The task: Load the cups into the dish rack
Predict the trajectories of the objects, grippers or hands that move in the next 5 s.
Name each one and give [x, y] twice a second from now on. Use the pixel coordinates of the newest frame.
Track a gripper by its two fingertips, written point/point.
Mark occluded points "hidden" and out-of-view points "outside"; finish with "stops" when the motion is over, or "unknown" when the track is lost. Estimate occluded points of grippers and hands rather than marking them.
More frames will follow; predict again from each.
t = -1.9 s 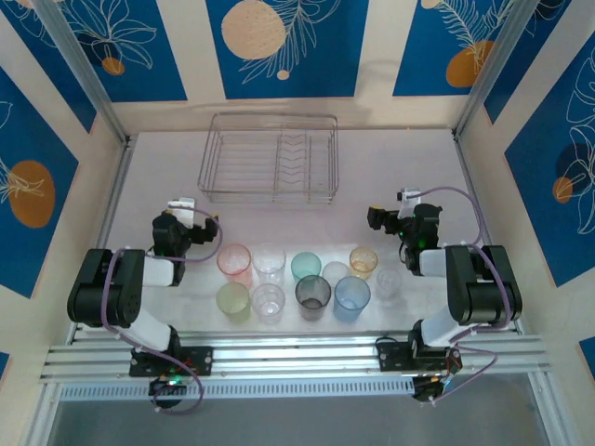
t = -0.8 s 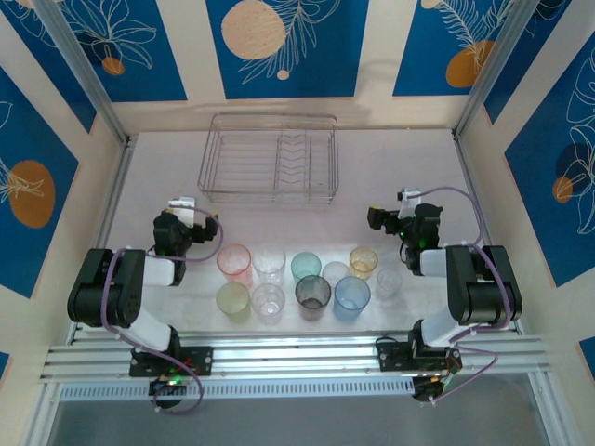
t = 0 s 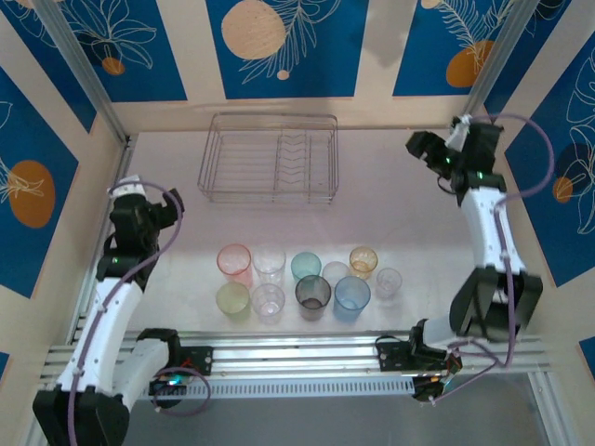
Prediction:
wire dish rack: [270, 160] [270, 160] [271, 162] [275, 166] [278, 170] [293, 185] [309, 201] stops
robot's left gripper: [133, 206]/[169, 193] [156, 190]/[191, 180] [170, 205]/[204, 201] [171, 211]/[206, 208] [172, 214]/[206, 211] [176, 210]/[209, 208] [188, 219]/[217, 220] [200, 246]/[225, 247] [208, 258]/[231, 260] [211, 258]/[232, 259] [196, 246]/[227, 246]
robot's right gripper: [411, 141]/[428, 153] [348, 145]/[364, 153] [328, 162]/[343, 164] [335, 172]/[339, 172] [345, 180]/[345, 180] [376, 206]/[376, 206] [377, 207]/[395, 207] [381, 191]/[403, 193] [373, 191]/[394, 193] [373, 191]/[394, 194] [345, 205]/[361, 204]

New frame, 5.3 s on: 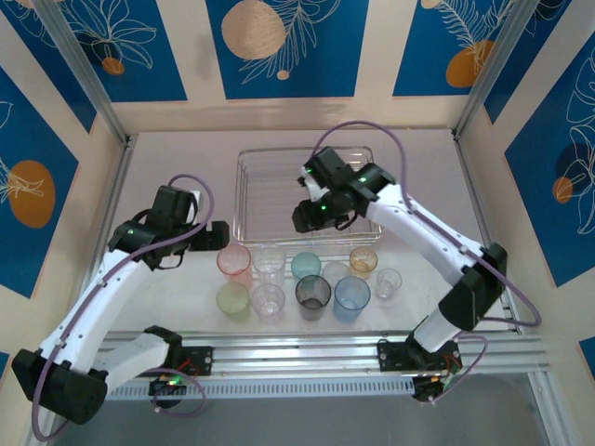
tall clear cup: [270, 265] [270, 265] [270, 265] [271, 264] [276, 257] [294, 228] [311, 200] [327, 176] [330, 174] [312, 174] [299, 168]
robot's left gripper: [187, 234]/[222, 233] [181, 228]/[217, 225] [174, 220]/[210, 217] [179, 219]/[213, 215] [180, 219]/[214, 215] [181, 205]/[215, 202] [253, 168]/[263, 174] [293, 163]/[283, 179] [295, 166]/[282, 185] [298, 170]/[288, 189] [300, 172]/[294, 182]
robot's right gripper: [300, 225]/[315, 221] [281, 244]/[292, 238] [277, 253]/[286, 247] [279, 255]/[286, 251] [286, 251]/[287, 250] [297, 218]/[299, 217] [359, 167]/[360, 167] [350, 172]/[350, 172] [353, 170]/[354, 170] [330, 174]/[331, 173] [319, 167]/[320, 166]

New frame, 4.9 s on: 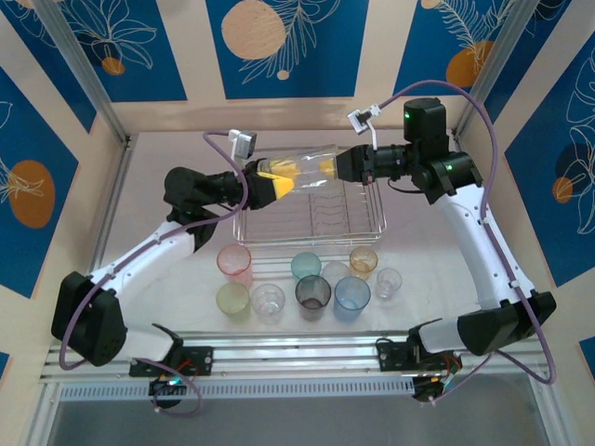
tall clear cup: [299, 170] [294, 150] [279, 159] [266, 170] [258, 166] stops
robot's left gripper: [300, 173]/[294, 184] [291, 161]/[297, 167] [261, 162]/[281, 169] [254, 174]/[273, 183] [246, 172]/[264, 179] [249, 174]/[268, 180] [245, 170]/[269, 178] [241, 163]/[270, 173] [224, 156]/[257, 164] [220, 185]/[253, 191] [227, 180]/[259, 185]
robot's right gripper: [320, 168]/[320, 168] [329, 157]/[340, 157] [391, 188]/[410, 193] [389, 209]/[409, 215] [387, 212]/[406, 218] [384, 213]/[403, 218] [381, 216]/[401, 221] [378, 218]/[400, 223] [345, 246]/[364, 244] [359, 277]/[375, 274] [363, 290]/[377, 288]

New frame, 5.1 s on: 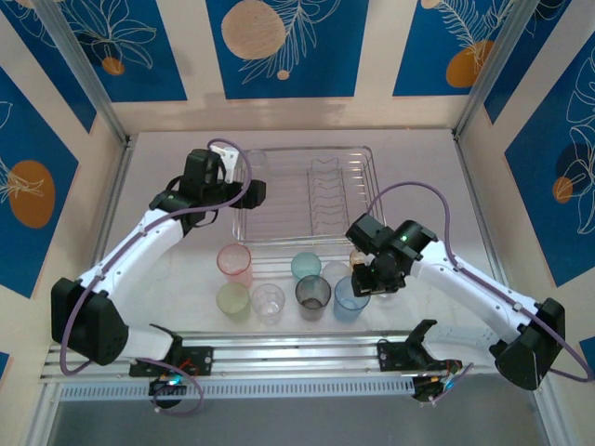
tall blue cup: [351, 298] [349, 295] [355, 295] [370, 252] [343, 205] [321, 178] [302, 171] [300, 170] [281, 179] [262, 189] [254, 193]
robot's left gripper: [229, 181]/[261, 187] [232, 185]/[263, 191] [247, 190]/[273, 199] [273, 187]/[286, 202] [293, 176]/[286, 190] [294, 177]/[283, 191] [292, 174]/[289, 187] [294, 173]/[290, 182] [259, 156]/[277, 158] [235, 190]/[257, 195] [240, 190]/[261, 197]
robot's right gripper: [361, 291]/[375, 289] [363, 288]/[367, 288] [374, 289]/[374, 289] [402, 255]/[402, 255] [369, 198]/[369, 198] [347, 179]/[347, 179] [330, 172]/[330, 172] [326, 171]/[327, 172] [360, 171]/[376, 177] [385, 207]/[403, 215] [387, 208]/[405, 216]

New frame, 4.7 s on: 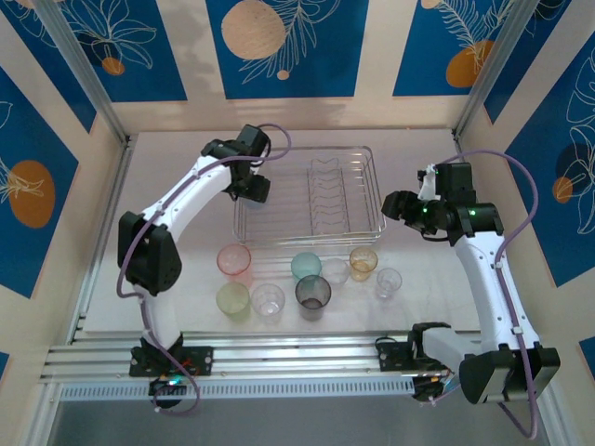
tall dark grey cup: [312, 297] [312, 297] [312, 297] [312, 297] [312, 297] [319, 284] [331, 262] [332, 242] [317, 226] [303, 211] [298, 196]
robot's left gripper: [237, 189]/[259, 195] [240, 190]/[261, 198] [236, 184]/[266, 196] [223, 169]/[256, 180] [202, 189]/[238, 197] [203, 186]/[240, 192] [210, 188]/[245, 195] [267, 196]/[284, 223] [282, 199]/[290, 233] [284, 194]/[289, 228] [285, 195]/[288, 217]
robot's right gripper: [387, 207]/[405, 215] [385, 210]/[404, 218] [366, 221]/[388, 226] [326, 249]/[346, 246] [317, 279]/[334, 271] [317, 288]/[329, 282] [330, 287]/[330, 287] [377, 212]/[377, 212] [337, 205]/[337, 205] [322, 205]/[322, 205] [318, 201]/[320, 201]

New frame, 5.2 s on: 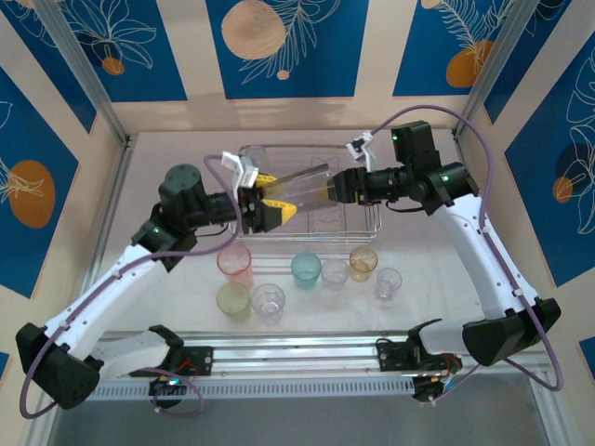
tall dark grey cup: [299, 190] [262, 205] [251, 211] stops
robot's left gripper: [283, 185]/[291, 203] [239, 201]/[260, 210] [235, 205]/[254, 218] [240, 211]/[257, 224] [234, 206]/[261, 227] [228, 193]/[258, 212] [176, 181]/[217, 185] [179, 204]/[218, 200] [179, 212]/[215, 205] [174, 217]/[209, 207] [179, 214]/[212, 204]
robot's right gripper: [320, 194]/[330, 195] [379, 201]/[394, 207] [378, 207]/[393, 213] [373, 209]/[390, 215] [357, 223]/[377, 226] [330, 246]/[352, 243] [282, 264]/[301, 255] [254, 256]/[270, 249] [241, 253]/[254, 247] [244, 258]/[254, 253] [250, 249]/[250, 249]

